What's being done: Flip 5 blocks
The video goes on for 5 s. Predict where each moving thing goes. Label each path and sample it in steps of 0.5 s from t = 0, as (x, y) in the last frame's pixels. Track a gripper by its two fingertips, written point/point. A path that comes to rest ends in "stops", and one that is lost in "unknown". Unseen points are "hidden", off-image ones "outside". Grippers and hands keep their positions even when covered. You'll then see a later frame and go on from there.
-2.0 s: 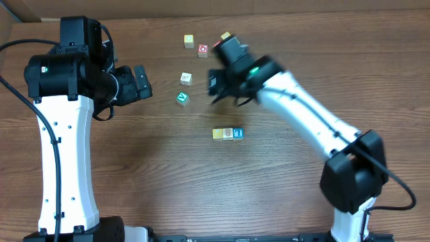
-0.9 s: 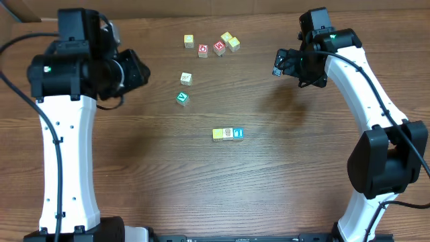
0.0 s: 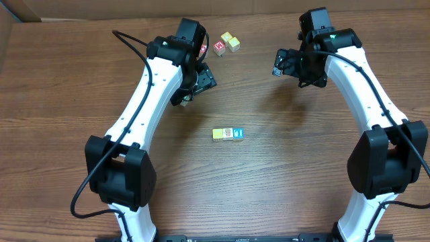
robot's left gripper: (182, 98)/(206, 86) (182, 99)/(204, 89) (171, 92)/(193, 84) (175, 104)/(191, 96) (176, 101)/(189, 94) (176, 100)/(187, 94) (175, 101)/(186, 95) (178, 101)/(186, 96) (175, 102)/(188, 97) (176, 106)/(185, 100) (175, 100)/(182, 97)

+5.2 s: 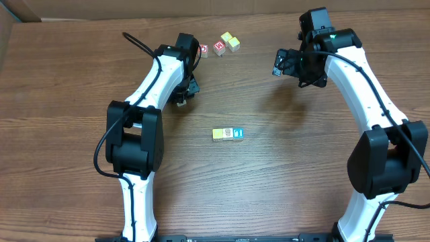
green and white V block: (181, 99) (187, 102) (189, 104) (189, 104) (189, 104) (191, 104) (187, 101) (182, 99) (186, 110) (195, 131) (203, 144)
robot's left gripper: (177, 99)/(183, 97) (184, 102)/(192, 100) (178, 105)/(196, 103) (180, 102)/(197, 100) (183, 99)/(196, 97) (187, 102)/(198, 101) (189, 102)/(194, 102) (182, 95)/(188, 95) (174, 109)/(180, 108) (190, 130)/(198, 129) (185, 137)/(194, 136)

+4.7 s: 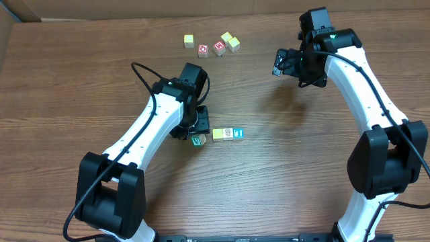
green and white V block: (199, 140) (206, 147) hidden hidden hidden hidden hidden hidden hidden hidden hidden
robot's left gripper: (185, 132)/(202, 130) (189, 140)/(189, 140) (200, 162)/(200, 162) (207, 155)/(207, 155) (208, 148)/(208, 148) (204, 145)/(204, 145) (198, 147)/(198, 147) (203, 153)/(203, 153) (204, 154)/(204, 153) (197, 140)/(197, 140) (194, 144)/(194, 144)

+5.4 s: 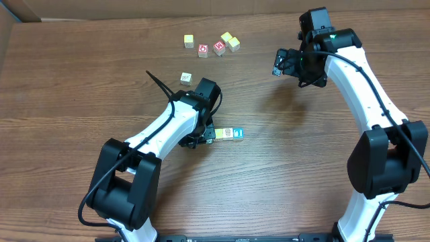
robot's left gripper: (196, 140)/(196, 140) (198, 138)/(198, 138) (199, 136)/(199, 136) (198, 136)/(198, 136) (169, 89)/(194, 84) (172, 75)/(192, 75) (179, 77)/(195, 78) (183, 76)/(193, 77) stops

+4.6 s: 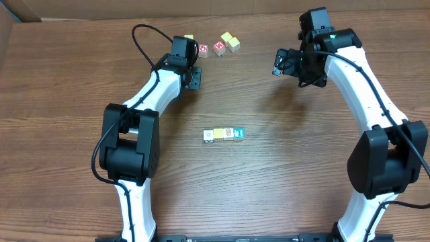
white patterned block: hidden hidden hidden hidden (187, 81) hidden hidden hidden (173, 109) (179, 135) hidden
robot's left gripper: (183, 76)/(193, 77) (183, 77)/(193, 77) (183, 78)/(192, 78) (183, 79)/(190, 79) (180, 75)/(192, 75) (181, 78)/(193, 78) (184, 78)/(190, 78) (178, 73)/(182, 73) (166, 105)/(172, 104) (173, 131)/(179, 130) (183, 130)/(192, 129)

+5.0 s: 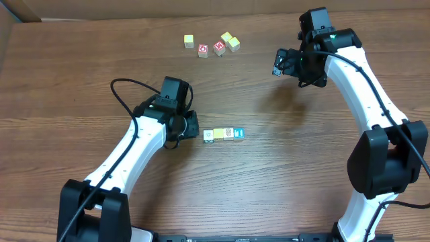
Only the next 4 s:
white patterned block: hidden hidden hidden (188, 127) (192, 134) (196, 135) stops
robot's left gripper: (183, 130)/(192, 129) (181, 112)/(181, 112) (175, 112)/(175, 112) (181, 118)/(181, 118) (182, 127)/(182, 127) (186, 131)/(186, 131) (188, 135)/(188, 135) (189, 135)/(189, 135) (181, 124)/(181, 124)

